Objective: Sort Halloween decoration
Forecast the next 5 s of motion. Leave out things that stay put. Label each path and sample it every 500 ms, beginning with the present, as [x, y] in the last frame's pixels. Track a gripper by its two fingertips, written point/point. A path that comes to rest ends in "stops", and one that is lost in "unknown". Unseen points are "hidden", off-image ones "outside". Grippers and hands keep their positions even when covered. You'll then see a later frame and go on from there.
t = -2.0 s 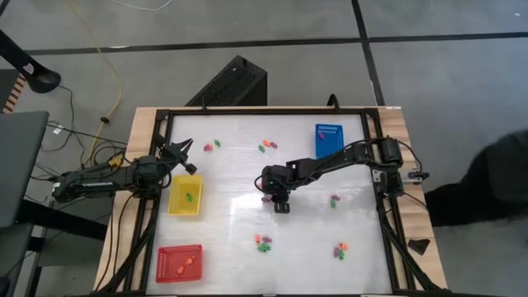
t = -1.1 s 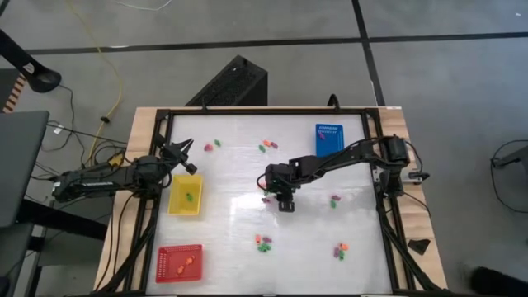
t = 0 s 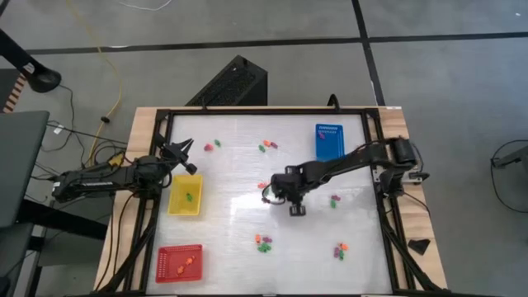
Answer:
robot's right gripper: [289, 195]/[288, 193] [318, 145]/[318, 145] [317, 161]/[318, 160] [317, 179]/[318, 177] [337, 197]/[338, 194] [337, 199]/[339, 189] [337, 201]/[338, 193] [337, 205]/[338, 197] [335, 199]/[335, 197] [324, 165]/[324, 163] [327, 147]/[329, 141]

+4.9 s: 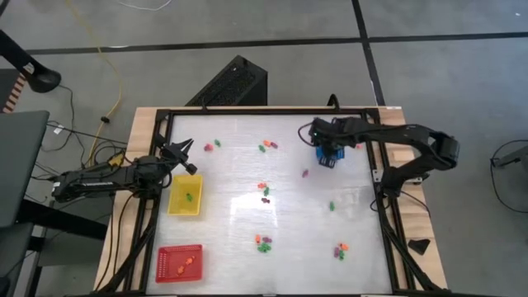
robot's right gripper: [327, 148]/[328, 143] [323, 149]/[327, 139] [277, 157]/[281, 148] [262, 147]/[267, 139] [265, 146]/[270, 139] [267, 145]/[269, 142] [260, 142]/[260, 142] [251, 154]/[252, 152] [255, 145]/[262, 139] [255, 153]/[263, 146] [259, 152]/[261, 150]

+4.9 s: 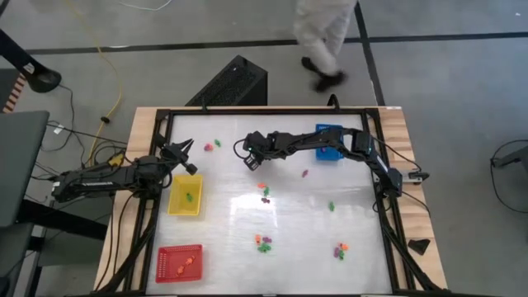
purple toy: [266, 239] [266, 239] [266, 239] [266, 239] [266, 239] [266, 239] [266, 239] [266, 239] [266, 239] [266, 239] [276, 214]
robot's right gripper: [260, 152]/[262, 150] [233, 171]/[234, 169] [205, 220]/[205, 217] [188, 234]/[188, 232] [187, 189]/[188, 186] [194, 196]/[194, 186] [257, 202]/[256, 192] [276, 231]/[272, 221] [274, 246]/[269, 236] [267, 242]/[264, 232] [266, 237]/[265, 234]

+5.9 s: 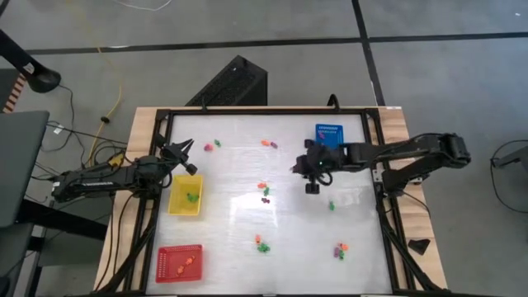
purple toy: [293, 169] [243, 219] hidden hidden hidden hidden hidden [331, 140] stops
robot's right gripper: [292, 172]/[292, 169] [239, 222]/[238, 219] [243, 213]/[241, 210] [300, 170]/[299, 167] [323, 141]/[325, 138] [327, 140]/[332, 132] [296, 173]/[298, 164] [259, 183]/[261, 173] [259, 187]/[261, 178] [260, 191]/[261, 183] [262, 187]/[262, 185]

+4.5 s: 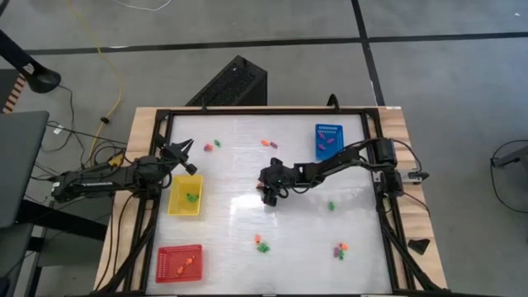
orange toy: [262, 186] [262, 186] hidden hidden [196, 265] [195, 264] [191, 262] [186, 273] stops
robot's right gripper: [260, 191]/[261, 183] [262, 187]/[262, 185] [242, 204]/[242, 201] [202, 259]/[201, 255] [193, 270]/[192, 267] [191, 266]/[190, 263] [189, 265]/[187, 259] [194, 264]/[189, 251] [256, 244]/[248, 234] [307, 222]/[302, 212] [330, 232]/[330, 222]

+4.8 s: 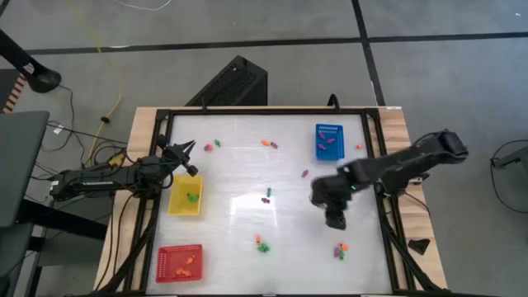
green toy: [266, 247] [266, 247] [266, 247] [265, 246] [264, 246] [267, 243] [271, 240] [269, 238] [262, 230] [234, 217] [203, 203]
robot's right gripper: [327, 224]/[327, 214] [318, 231]/[318, 220] [272, 252]/[268, 240] [262, 246]/[263, 234] [263, 247]/[264, 236] [268, 235]/[269, 223] [269, 246]/[268, 234] [268, 243]/[268, 236] [261, 231]/[260, 229] [232, 217]/[232, 214] [199, 203]/[200, 200]

